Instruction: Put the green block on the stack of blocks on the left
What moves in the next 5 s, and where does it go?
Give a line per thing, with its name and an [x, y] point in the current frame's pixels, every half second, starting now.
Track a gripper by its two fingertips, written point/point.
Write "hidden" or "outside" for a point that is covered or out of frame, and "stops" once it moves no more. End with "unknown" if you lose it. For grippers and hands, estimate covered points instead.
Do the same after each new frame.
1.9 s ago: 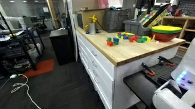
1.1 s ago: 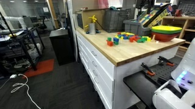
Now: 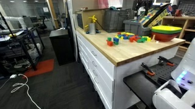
gripper: [145, 16]/[136, 16] [140, 20]/[130, 21] [140, 26]/[130, 26] [140, 29]/[130, 30] [138, 32]/[129, 33] [137, 36]/[128, 36] [140, 37]/[131, 38] [145, 39]/[135, 39] [146, 39]/[137, 39] [146, 40]/[138, 40] [146, 40]/[139, 40]

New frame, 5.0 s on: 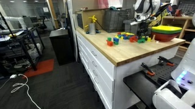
green arch block: [141, 41] [141, 41] [141, 41] [142, 41] [144, 41] [145, 40] [141, 34] [132, 33] [127, 35] [127, 37] [129, 41]
gripper: [146, 40]/[139, 40] [145, 41]/[139, 40] [144, 42]/[138, 40] [145, 43]/[140, 41] [145, 43]/[142, 42] [148, 41]/[144, 40] [143, 35]/[140, 34] [132, 33]/[129, 32] [128, 35]/[124, 35] [129, 37]/[125, 37] [131, 42]/[127, 43]

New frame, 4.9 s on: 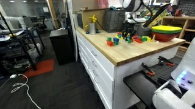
green arch block: [129, 40] [129, 42] [129, 44] [129, 44] [129, 44] [129, 44] [128, 44] [128, 42] [128, 37] [127, 32] [124, 30]
gripper: [130, 41]/[127, 41] [131, 44]/[127, 44] [132, 41]/[124, 42] [132, 39]/[124, 40] [132, 40]/[125, 41] [133, 42]/[126, 43] [131, 44]/[128, 44] [130, 43]/[128, 44] [132, 38]/[129, 38] [130, 32]/[127, 32] [127, 30]/[124, 30]

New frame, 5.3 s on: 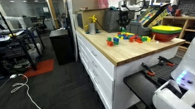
green arch block: [122, 30] [119, 31] [118, 32] [117, 33] [116, 34] [116, 35] stops
gripper: [125, 30]/[122, 30] [122, 31]/[119, 32] [120, 32]/[117, 33] [119, 33]/[116, 34] [119, 34]/[116, 35] [119, 36]/[116, 36] stops

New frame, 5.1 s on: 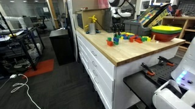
gripper: [119, 36]/[116, 37] [119, 36]/[116, 37] [118, 36]/[115, 37] [118, 37]/[115, 37] [119, 36]/[115, 37] [121, 34]/[113, 35] [120, 34]/[112, 35] [121, 35]/[113, 36] [122, 35]/[114, 36] stops

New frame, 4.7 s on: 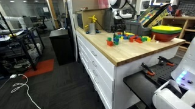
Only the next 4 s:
gripper: [123, 35]/[115, 37] [123, 35]/[115, 37] [122, 34]/[114, 35] [120, 30]/[112, 30] [122, 26]/[114, 26] [124, 25]/[116, 25] [124, 24]/[116, 24] [126, 22]/[117, 22] [129, 18]/[121, 18]

